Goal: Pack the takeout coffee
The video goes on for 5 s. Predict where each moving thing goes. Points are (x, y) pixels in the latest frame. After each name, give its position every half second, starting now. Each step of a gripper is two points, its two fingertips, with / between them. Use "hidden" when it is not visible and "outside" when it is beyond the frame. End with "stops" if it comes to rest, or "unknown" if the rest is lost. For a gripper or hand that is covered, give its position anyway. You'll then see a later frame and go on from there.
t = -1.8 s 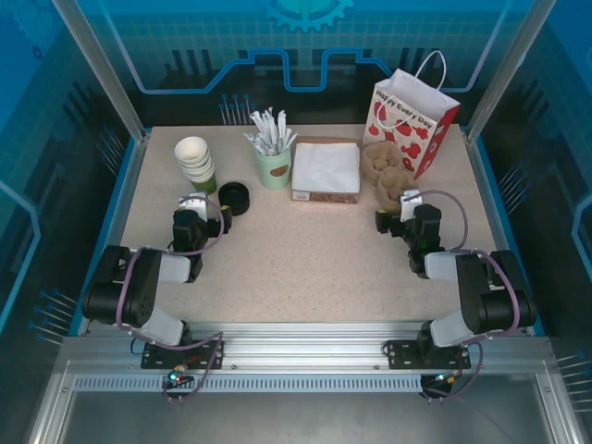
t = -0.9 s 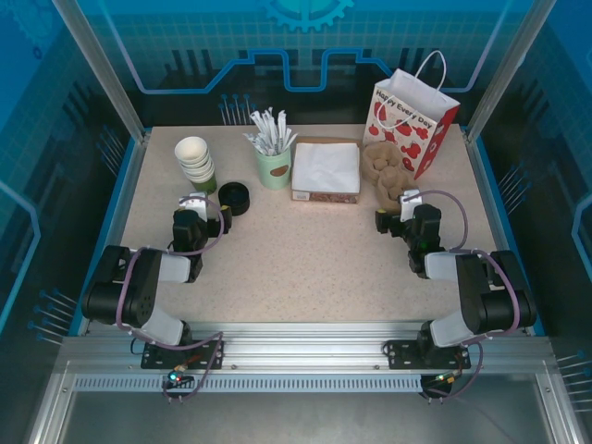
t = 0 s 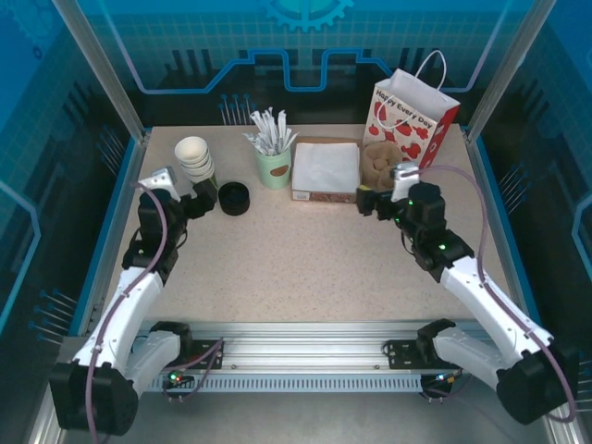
green paper cup: (192, 154) (192, 154) (192, 154) (192, 154) (193, 154) (193, 154) (190, 146) (192, 133) (252, 201) (287, 240) (293, 244)
robot's left gripper: (175, 193)/(206, 182) (166, 176)/(193, 164) (165, 155)/(181, 149) (171, 150)/(180, 147) (174, 152)/(179, 150) (176, 152)/(178, 151) (174, 146)/(175, 146) (155, 116)/(155, 116) (252, 211)/(252, 211) (277, 232)/(280, 232) (265, 226)/(281, 229)
robot's right gripper: (363, 187)/(397, 182) (318, 208)/(347, 191) (314, 214)/(342, 196) (310, 216)/(337, 198) (308, 216)/(336, 197) (308, 216)/(335, 197) (307, 218)/(334, 198) (311, 210)/(339, 189) (332, 209)/(362, 193) (335, 218)/(365, 202) (335, 219)/(365, 204)

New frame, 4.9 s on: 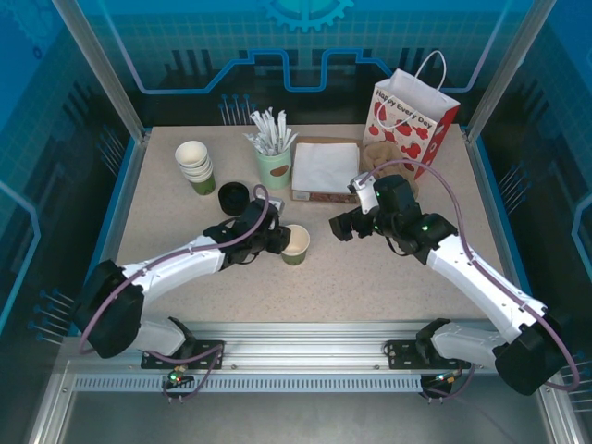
black plastic lid: (234, 196) (234, 196) (234, 196) (234, 196) (234, 196) (235, 195) (234, 189) (238, 180) (255, 178) (266, 178) (268, 179)
robot's left gripper: (272, 231)/(285, 234) (209, 203)/(229, 197) (213, 201)/(226, 197) (215, 197)/(223, 195) (218, 196)/(223, 194) (218, 196)/(224, 195) (219, 195)/(222, 194) (224, 187)/(225, 187) (258, 182)/(258, 182) (270, 183)/(270, 183) (271, 184)/(271, 184)
robot's right gripper: (335, 219)/(365, 204) (323, 223)/(351, 205) (317, 225)/(345, 207) (316, 227)/(343, 209) (315, 228)/(342, 209) (315, 227)/(342, 208) (315, 227)/(342, 208) (311, 215)/(337, 196) (279, 204)/(291, 182) (274, 191)/(285, 171) (266, 185)/(278, 167)

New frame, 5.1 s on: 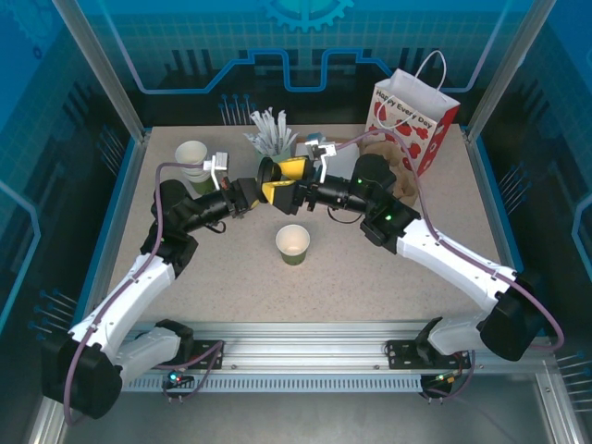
black plastic lid: (268, 179) (268, 179) (268, 180) (268, 180) (271, 180) (304, 200) (298, 222) (295, 232) (295, 237) stops
robot's left gripper: (271, 184)/(271, 184) (271, 185)/(271, 185) (272, 185)/(272, 185) (272, 186)/(272, 185) (272, 187)/(272, 186) (250, 202)/(256, 194) (225, 220)/(245, 212) (218, 224)/(240, 217) stops
robot's right gripper: (265, 186)/(277, 168) (266, 185)/(277, 169) (266, 186)/(277, 170) (266, 189)/(276, 174) (268, 187)/(277, 176) (307, 199)/(324, 192) (293, 229)/(309, 215) (286, 239)/(299, 223) (289, 243)/(301, 227) stops

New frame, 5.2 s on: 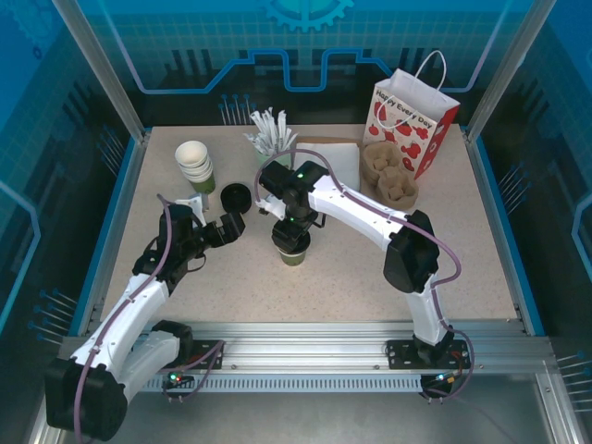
robot's left gripper: (215, 226)/(240, 219) (215, 226)/(240, 219) (215, 226)/(240, 219) (215, 226)/(240, 219) (215, 227)/(241, 219) (217, 229)/(242, 221) (222, 240)/(248, 233) (222, 240)/(247, 234) (223, 240)/(249, 234) (257, 239)/(278, 237) (268, 236)/(284, 235)
robot's right gripper: (287, 246)/(299, 229) (285, 248)/(298, 231) (285, 247)/(298, 231) (286, 247)/(299, 231) (286, 247)/(299, 232) (287, 248)/(299, 233) (287, 248)/(299, 232) (285, 249)/(300, 228) (283, 245)/(298, 223) (305, 230)/(323, 218) (300, 235)/(314, 227)

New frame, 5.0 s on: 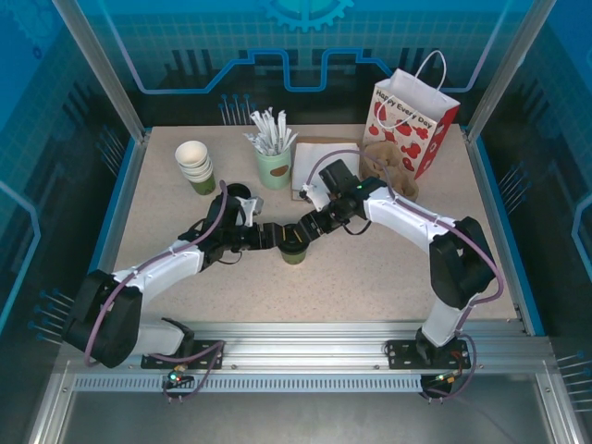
green paper cup: (293, 245) (292, 244) (291, 244) (290, 244) (285, 246) (280, 248) (276, 249) stops
black plastic lid: (293, 240) (291, 239) (290, 239) (290, 239) (284, 241) (279, 242) (275, 243) stops
robot's left gripper: (268, 236)/(284, 235) (268, 235)/(284, 234) (260, 222)/(279, 221) (254, 221)/(273, 219) (251, 221)/(270, 219) (245, 223)/(266, 221) (257, 214)/(280, 215) (266, 204)/(288, 206) stops
robot's right gripper: (300, 235)/(314, 227) (298, 235)/(311, 228) (301, 232)/(318, 227) (297, 236)/(308, 234) (292, 237)/(300, 236) (275, 242)/(286, 240) (344, 176)/(365, 172) (383, 168)/(400, 166) (385, 172)/(399, 169) stops

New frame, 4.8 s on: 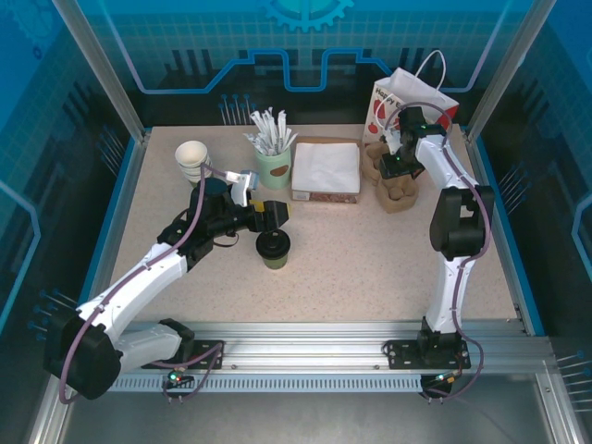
brown pulp cup carrier: (389, 174) (392, 170) (366, 195) (340, 221) (321, 239) stops
red and white paper bag: (410, 123) (410, 123) (410, 123) (410, 123) (410, 123) (410, 123) (410, 123) (410, 123) (408, 122) (411, 122) (405, 136)
robot's left gripper: (268, 206)/(290, 208) (268, 206)/(290, 209) (264, 207)/(287, 210) (240, 213)/(264, 213) (239, 216)/(264, 216) (242, 217)/(266, 218) (262, 211)/(284, 215) stops
robot's right gripper: (385, 174)/(395, 172) (387, 171)/(397, 169) (383, 160)/(392, 157) (327, 226)/(335, 220) (315, 246)/(323, 240) (316, 225)/(333, 213) (386, 121)/(413, 114) (401, 112)/(423, 107) (402, 113)/(412, 111) (409, 110)/(409, 110) (433, 76)/(433, 76)

